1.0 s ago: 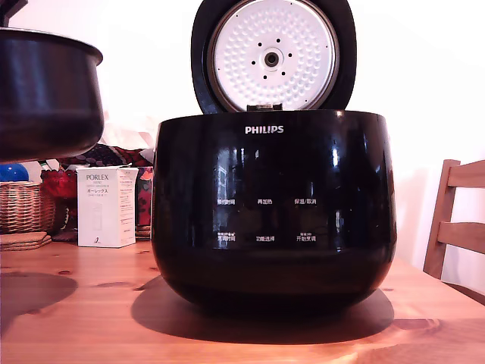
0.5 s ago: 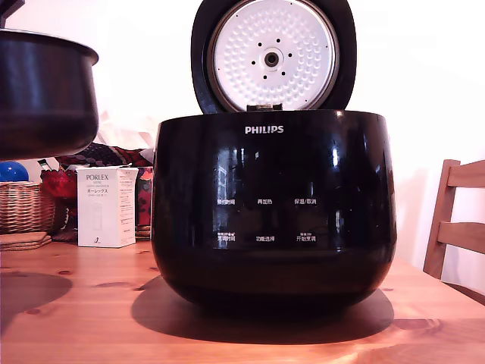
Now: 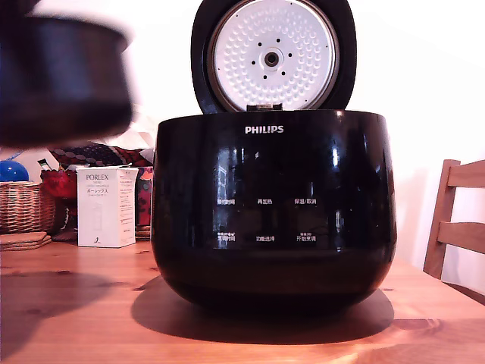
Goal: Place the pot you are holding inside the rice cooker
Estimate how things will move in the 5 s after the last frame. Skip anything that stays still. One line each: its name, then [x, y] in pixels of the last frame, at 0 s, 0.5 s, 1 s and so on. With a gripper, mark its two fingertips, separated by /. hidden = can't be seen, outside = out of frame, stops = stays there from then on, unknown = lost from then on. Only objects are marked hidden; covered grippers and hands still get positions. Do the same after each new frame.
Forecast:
black inner pot: [45, 82] [167, 17] [228, 36] [256, 69] [258, 88] [259, 91] [261, 99] [266, 132] [269, 157] [269, 165] [269, 165]
black robot gripper: [23, 80]/[29, 74] [152, 23]/[157, 17] [219, 43]/[223, 37] [243, 79]/[248, 72] [241, 100]/[246, 93] [240, 105]/[245, 97] [239, 108]/[242, 101] [238, 108]/[234, 104] [240, 101]/[234, 98] [249, 54]/[245, 52] [201, 31]/[197, 29]

